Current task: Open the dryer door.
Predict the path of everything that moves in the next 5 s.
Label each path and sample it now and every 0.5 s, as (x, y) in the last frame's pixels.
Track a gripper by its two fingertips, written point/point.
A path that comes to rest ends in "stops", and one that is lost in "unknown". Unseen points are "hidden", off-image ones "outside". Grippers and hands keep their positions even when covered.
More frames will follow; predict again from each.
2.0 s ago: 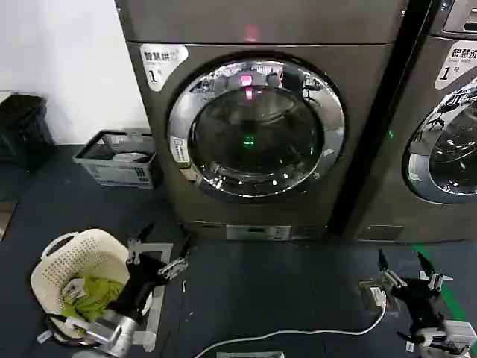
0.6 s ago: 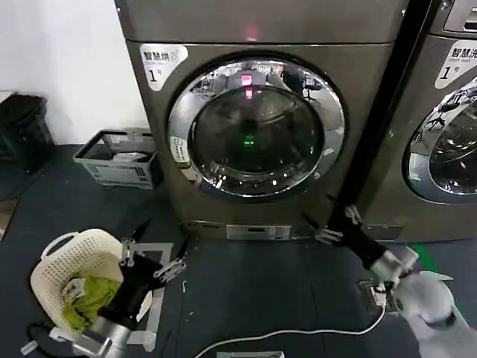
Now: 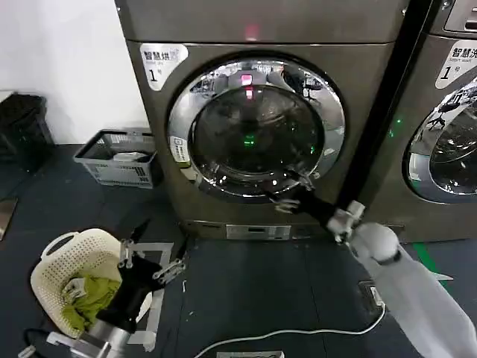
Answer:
round chrome-rimmed glass dryer door: (256, 129) (256, 129) (256, 129) (258, 129) (260, 128) (260, 128) (258, 129) (256, 131) (254, 137) (255, 153) (256, 169)
left gripper: (150, 219)/(188, 236) (148, 220)/(187, 237) (147, 217)/(186, 234) (146, 216)/(185, 234) (145, 216)/(184, 234) (143, 215)/(183, 233) (141, 215)/(181, 232) (140, 214)/(180, 231) (138, 212)/(178, 229) (129, 205)/(168, 221) (121, 198)/(158, 213)
right gripper: (263, 191)/(284, 168) (230, 186)/(253, 160) (211, 176)/(236, 152) (196, 171)/(221, 151) (184, 168)/(207, 150) (180, 169)/(202, 153) (177, 174)/(197, 155) (173, 183)/(193, 161) (173, 199)/(190, 171) (187, 240)/(195, 199) (201, 280)/(200, 227)

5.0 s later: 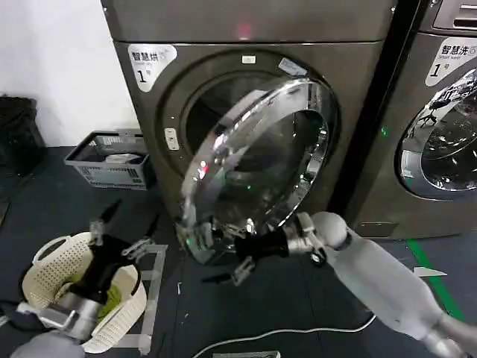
round chrome-rimmed glass dryer door: (256, 169) (274, 177) (282, 181) (322, 202) (367, 215) (392, 204) (417, 192) (429, 184) (435, 180) stops
left gripper: (121, 198)/(158, 213) (171, 198)/(203, 222) (200, 192)/(227, 232) (249, 211)/(276, 245) (289, 217)/(315, 251) (335, 208)/(359, 242) (380, 199)/(403, 233) (375, 192)/(398, 227) (353, 201)/(376, 238) (312, 227)/(331, 264) (224, 230)/(228, 245)
right gripper: (201, 280)/(200, 227) (248, 283)/(243, 237) (309, 268)/(316, 232) (456, 274)/(447, 251) outside outside outside outside outside outside outside

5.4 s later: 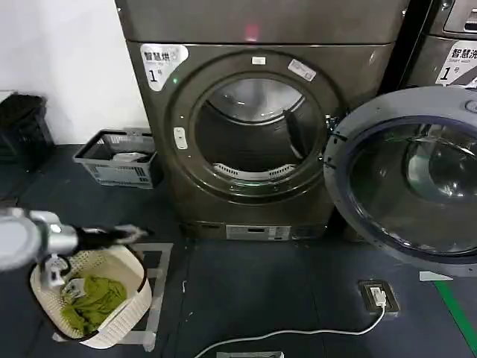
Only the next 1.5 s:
left gripper: (154, 233)/(146, 230) (116, 239)/(108, 241) (101, 272)/(90, 290) (98, 277)/(89, 296)

